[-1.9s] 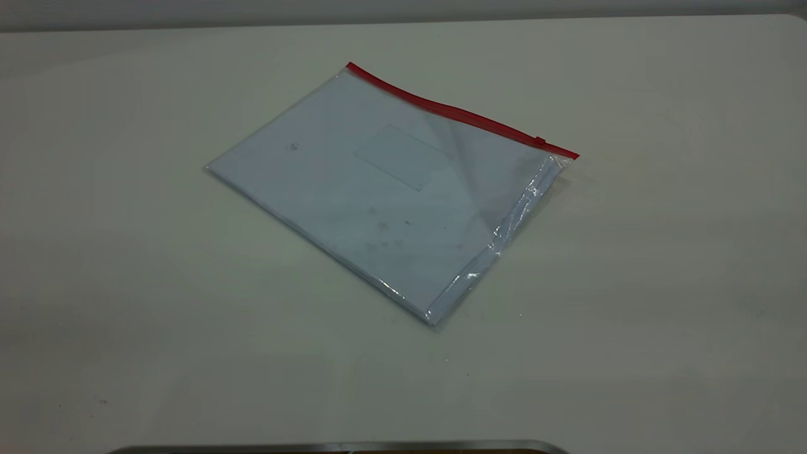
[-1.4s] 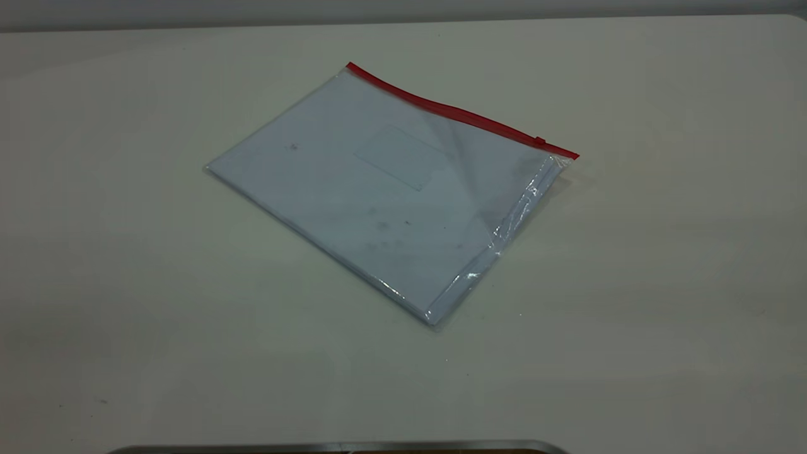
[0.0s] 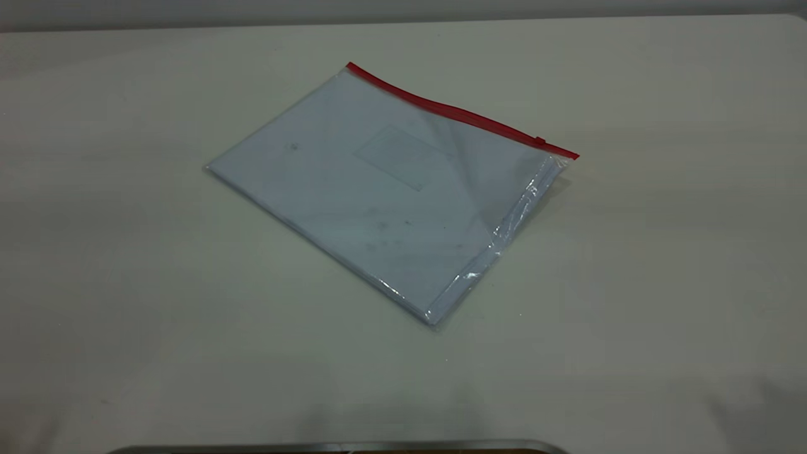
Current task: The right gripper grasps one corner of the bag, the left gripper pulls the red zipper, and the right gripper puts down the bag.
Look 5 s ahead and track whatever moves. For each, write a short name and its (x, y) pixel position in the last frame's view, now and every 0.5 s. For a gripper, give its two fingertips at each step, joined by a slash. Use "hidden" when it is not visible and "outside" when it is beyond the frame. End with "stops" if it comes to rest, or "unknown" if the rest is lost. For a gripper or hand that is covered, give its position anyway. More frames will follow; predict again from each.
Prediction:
clear plastic bag with red zipper: (393, 185) (393, 185) (393, 185) (391, 184) (384, 182) (398, 292) (346, 215) (303, 229) (299, 232) (298, 232) (314, 221)
robot's left gripper: outside outside outside outside outside outside outside (297, 28)/(311, 20) (373, 69)/(381, 71) (385, 84)/(391, 87) (390, 81)/(391, 83)
robot's right gripper: outside (692, 52)/(735, 64) (567, 153)/(595, 167) (527, 164)/(550, 178) (505, 173)/(509, 175) (522, 262)/(523, 262) (452, 118)/(453, 118) (396, 138)/(398, 137) (392, 139)/(393, 139) (390, 139)/(392, 138) (402, 130)/(404, 130)

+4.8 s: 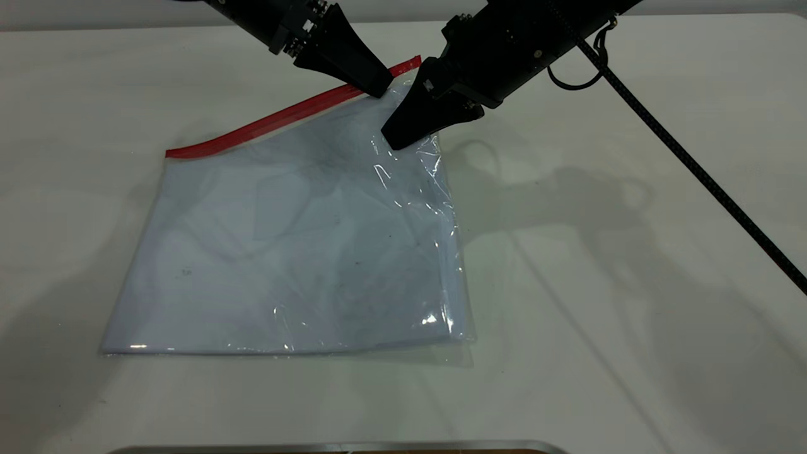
clear plastic bag with red zipper: (298, 232) (331, 210) (354, 190) (374, 171) (342, 187) (324, 195) (328, 192) (337, 185) (346, 178) (364, 164) (383, 149)
robot's left gripper: (387, 84)/(390, 86) (393, 73)/(394, 74) (330, 74)/(331, 76) (325, 40)/(326, 39) (383, 36)/(387, 41) (390, 25)/(394, 30) (392, 30)/(393, 34) (393, 43)/(393, 44) (390, 30)/(390, 30) (364, 33)/(365, 33) (337, 43)/(337, 44)
robot's right gripper: (391, 137)/(392, 137) (425, 107)/(427, 107) (467, 69)/(468, 70) (456, 65)/(457, 66) (402, 91)/(404, 91) (403, 92)/(404, 92) (403, 93)/(404, 92) (404, 93)/(406, 93) (427, 65)/(428, 65) (429, 36)/(430, 36) (444, 11)/(445, 12)

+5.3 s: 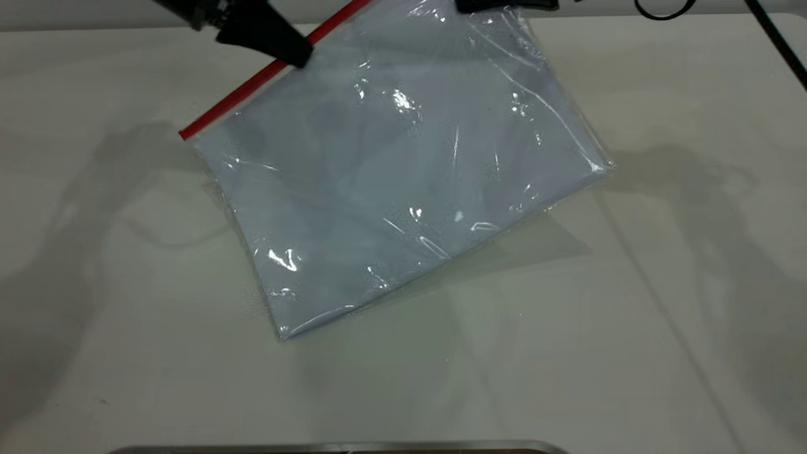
clear plastic bag with red zipper: (395, 139) (395, 134) (396, 130) (407, 130) (428, 156) (432, 177) (437, 198) (439, 209) stops
robot's left gripper: (305, 59)/(306, 60) (237, 98)/(237, 99) (198, 125)/(199, 126) (203, 113)/(204, 113) outside outside outside outside outside outside outside
robot's right gripper: outside outside outside outside (499, 50)/(502, 51) (605, 180)/(635, 180) (684, 86)/(716, 91) outside outside outside outside

